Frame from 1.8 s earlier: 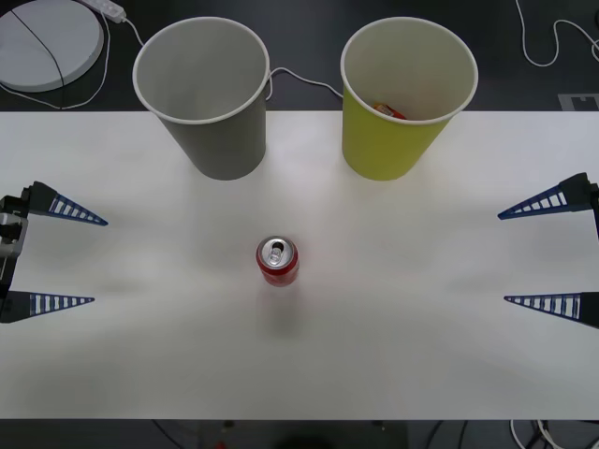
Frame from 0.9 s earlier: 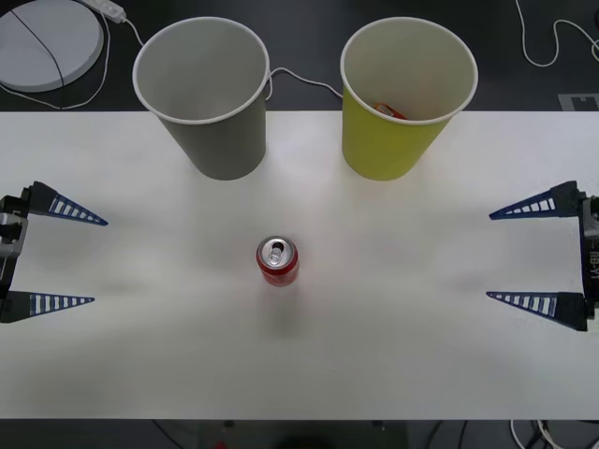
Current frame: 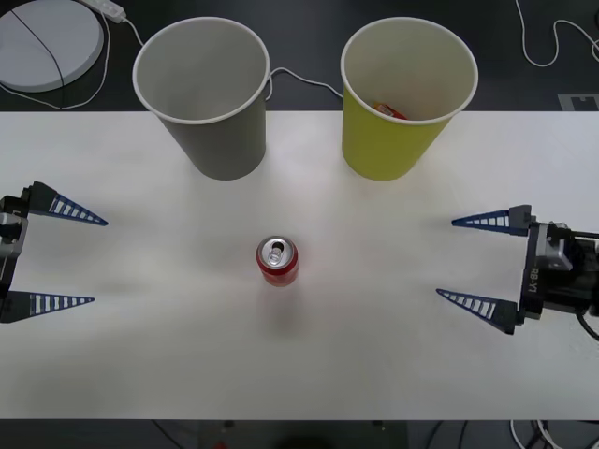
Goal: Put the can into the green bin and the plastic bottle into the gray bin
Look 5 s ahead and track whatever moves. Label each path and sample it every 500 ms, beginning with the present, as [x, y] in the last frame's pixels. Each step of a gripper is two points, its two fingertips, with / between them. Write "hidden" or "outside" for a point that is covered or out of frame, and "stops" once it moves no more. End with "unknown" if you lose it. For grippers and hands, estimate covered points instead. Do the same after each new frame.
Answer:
red soda can: [278, 261] [278, 261] [278, 261] [278, 261] [278, 261] [278, 261] [278, 261] [273, 259] [283, 261] [330, 252] [400, 231]
robot's right gripper: [441, 291]/[454, 226] [389, 286]/[408, 229] [348, 290]/[369, 235] [304, 295]/[326, 241] [273, 293]/[298, 240] [255, 288]/[282, 237] [252, 277]/[271, 241] [255, 267]/[262, 255] [264, 268]/[270, 255] [311, 265]/[314, 252] [387, 242]/[389, 229]

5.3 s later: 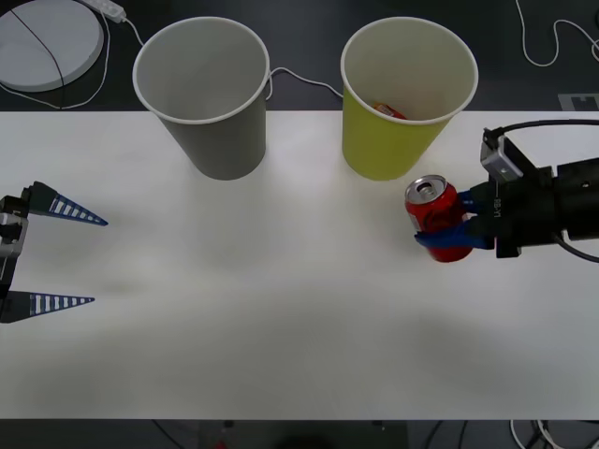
red soda can: [439, 218] [482, 191] [518, 144] [518, 84] [485, 45] hidden hidden hidden hidden hidden hidden
robot's right gripper: [418, 231]/[420, 219] [455, 209]/[460, 198] [497, 156]/[504, 147] [494, 99]/[504, 90] [453, 55]/[463, 47] [419, 51]/[429, 44] [405, 65]/[442, 32] [424, 76]/[459, 37] [455, 113]/[481, 66] [482, 178]/[487, 114] [500, 229]/[490, 157]

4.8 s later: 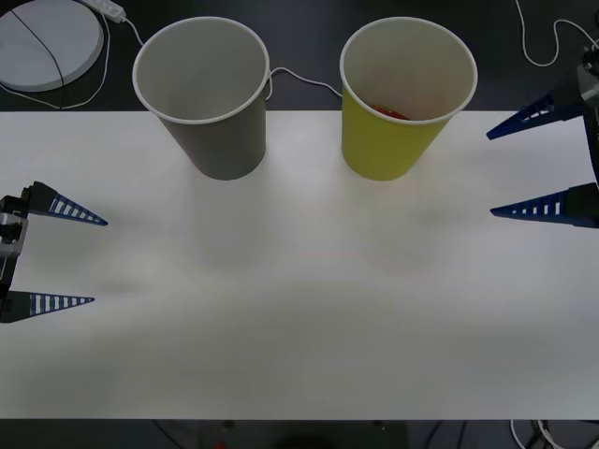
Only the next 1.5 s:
robot's right gripper: [495, 210]/[490, 140] [509, 243]/[496, 171] [517, 272]/[502, 201] [508, 293]/[491, 220]

